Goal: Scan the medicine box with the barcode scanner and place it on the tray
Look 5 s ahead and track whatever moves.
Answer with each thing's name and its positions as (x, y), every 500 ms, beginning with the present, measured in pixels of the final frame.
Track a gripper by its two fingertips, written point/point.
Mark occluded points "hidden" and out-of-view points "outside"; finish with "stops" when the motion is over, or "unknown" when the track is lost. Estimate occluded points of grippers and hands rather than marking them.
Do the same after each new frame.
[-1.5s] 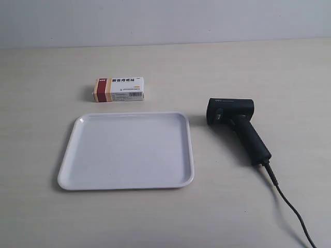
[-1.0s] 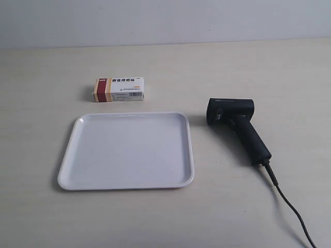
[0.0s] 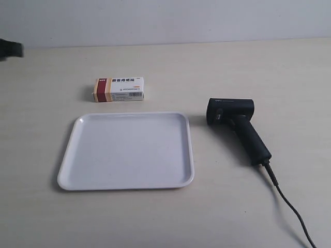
white and red medicine box: (118, 89) (119, 88) (120, 87) (114, 57) (122, 94) (126, 109) (123, 115) (118, 126) (122, 130) (123, 132) (122, 140)
black barcode scanner: (240, 127) (240, 127) (240, 127) (240, 127) (240, 127) (241, 127) (246, 128) (253, 129) (252, 127) (245, 124) (242, 128)
robot's left gripper: (5, 54)/(6, 54) (109, 64)/(114, 70) (117, 79)/(125, 104) (118, 52)/(119, 70) (132, 103)/(129, 133) (124, 97)/(125, 126) (126, 109)/(126, 137) (118, 116)/(118, 141) (119, 124)/(118, 149) (123, 127)/(127, 147) (119, 122)/(130, 153)
robot's right gripper: outside outside outside outside (259, 109)/(283, 111) (222, 118)/(259, 114) (228, 122)/(253, 116) (235, 128)/(260, 118) (237, 126)/(261, 114) (228, 125)/(252, 119) (222, 120)/(257, 116)

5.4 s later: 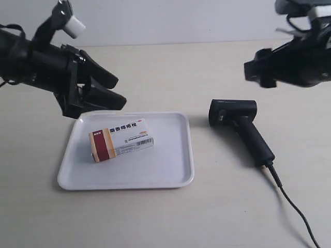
robot's left gripper: (116, 86)/(122, 106) (58, 86)/(59, 87) outside outside outside outside outside stops
robot's right gripper: (248, 63)/(280, 61) (327, 68)/(328, 69) outside outside outside outside outside outside outside (327, 121)/(327, 121) (330, 135)/(330, 135)

